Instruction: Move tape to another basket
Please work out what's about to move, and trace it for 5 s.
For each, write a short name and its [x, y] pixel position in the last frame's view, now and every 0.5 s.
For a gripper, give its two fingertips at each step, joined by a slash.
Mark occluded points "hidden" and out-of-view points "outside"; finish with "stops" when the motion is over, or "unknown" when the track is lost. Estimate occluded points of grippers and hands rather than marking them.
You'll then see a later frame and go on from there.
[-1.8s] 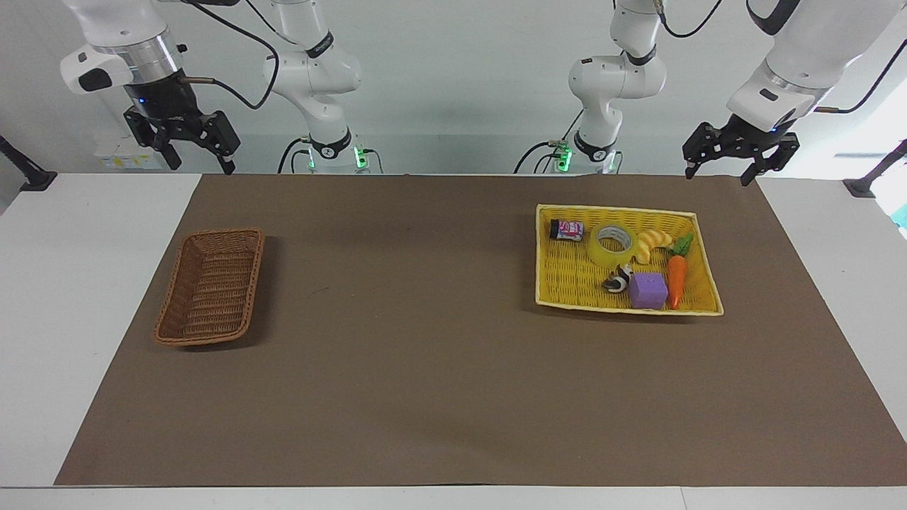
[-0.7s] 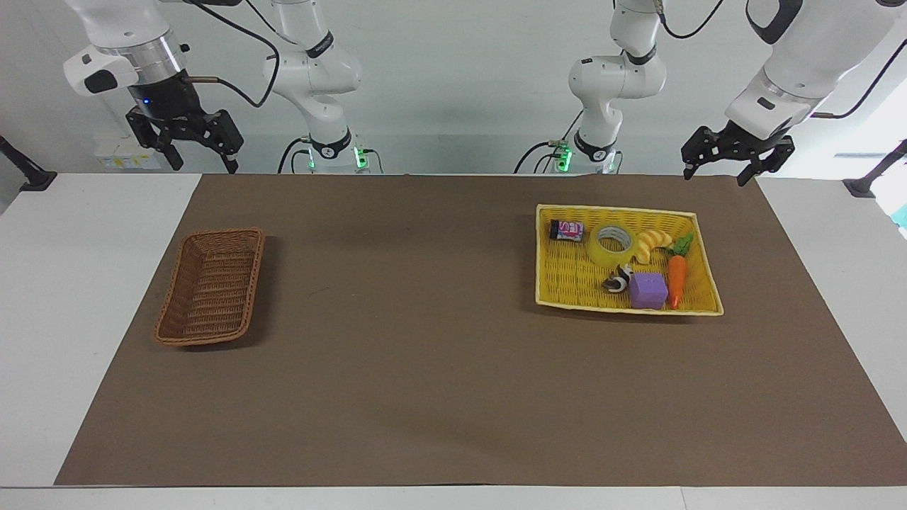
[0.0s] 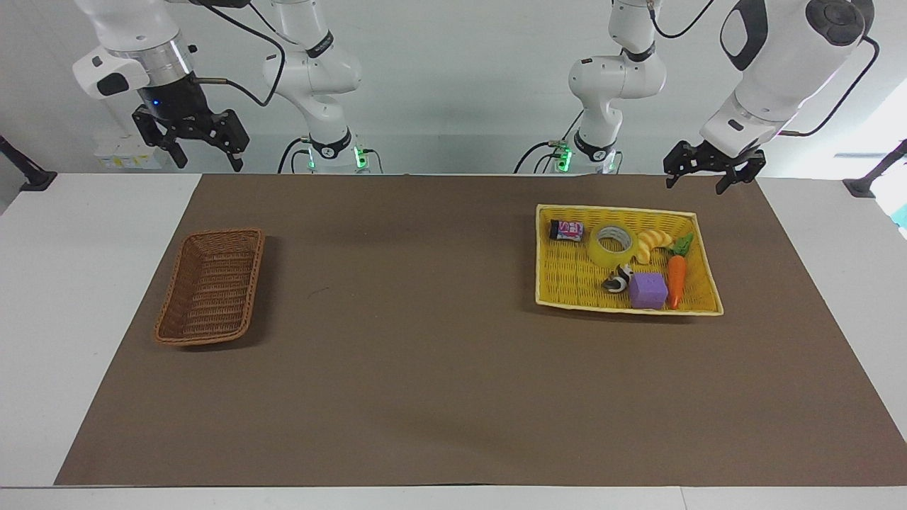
yellow tape roll: [612, 245] [612, 245] [612, 245] [612, 245] [612, 244] [609, 243] [615, 238] [631, 226] [624, 216] [562, 216] [496, 209]
robot's left gripper: [672, 185]/[719, 190] [657, 200]/[701, 205] [641, 218]/[681, 220] [622, 235]/[652, 235] [614, 239]/[637, 239] [618, 245]/[628, 245] [628, 243]/[637, 243] [647, 228]/[657, 228] [653, 221]/[664, 221] [574, 222]/[585, 223] [511, 219]/[522, 220]
robot's right gripper: [185, 164]/[237, 167] [187, 163]/[239, 165] [188, 163]/[239, 165] [188, 163]/[240, 165] [189, 162]/[240, 164] [189, 162]/[241, 164] [195, 164]/[246, 166] [229, 180]/[278, 178] [282, 199]/[327, 191] [311, 206]/[355, 197] [363, 207]/[403, 194]

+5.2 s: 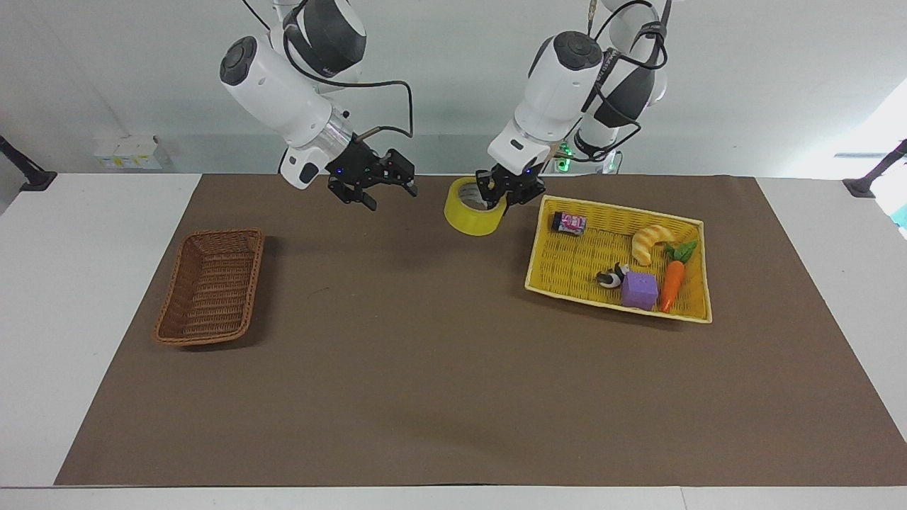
yellow tape roll: [475, 205] [443, 206] [418, 202] [407, 196] [399, 200] [390, 201] [347, 206] [253, 217] [232, 239] [217, 261] [213, 272]
robot's left gripper: [492, 213]/[502, 214] [446, 214]/[455, 215] [435, 209]/[445, 210] [417, 194]/[426, 194] [414, 193]/[425, 191] [409, 182]/[439, 179] [475, 202]/[512, 200] [560, 223]/[603, 231] [640, 232]/[687, 237] [683, 205]/[731, 209] [705, 168]/[754, 170]
robot's right gripper: [375, 206]/[413, 193] [387, 206]/[422, 188] [376, 211]/[409, 189] [377, 209]/[409, 188] [390, 205]/[399, 199] [386, 207]/[386, 206] [342, 211]/[342, 211] [251, 222]/[251, 222] [218, 248]/[218, 248] [212, 265]/[212, 265] [215, 275]/[215, 275]

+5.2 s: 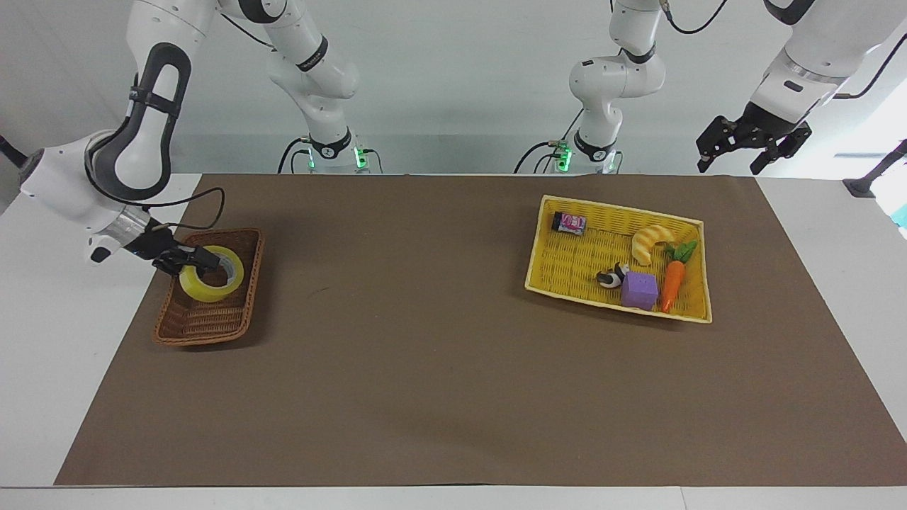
robot's right gripper: [210, 277]/[210, 277] [213, 279]/[213, 279] [210, 280]/[222, 277] [196, 279]/[224, 273] [184, 277]/[212, 269] [171, 271]/[205, 258] [184, 258]/[225, 244] [222, 236]/[266, 224] [228, 220]/[276, 214] [203, 196]/[253, 198] [199, 180]/[249, 183]

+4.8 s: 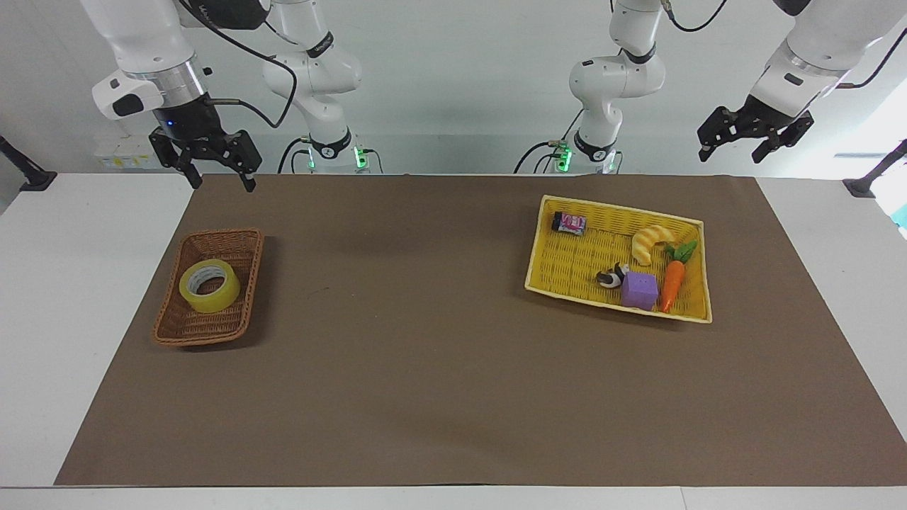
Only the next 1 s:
robot's right gripper: [200, 185]/[250, 188] [196, 164]/[246, 167] [192, 156]/[242, 160]

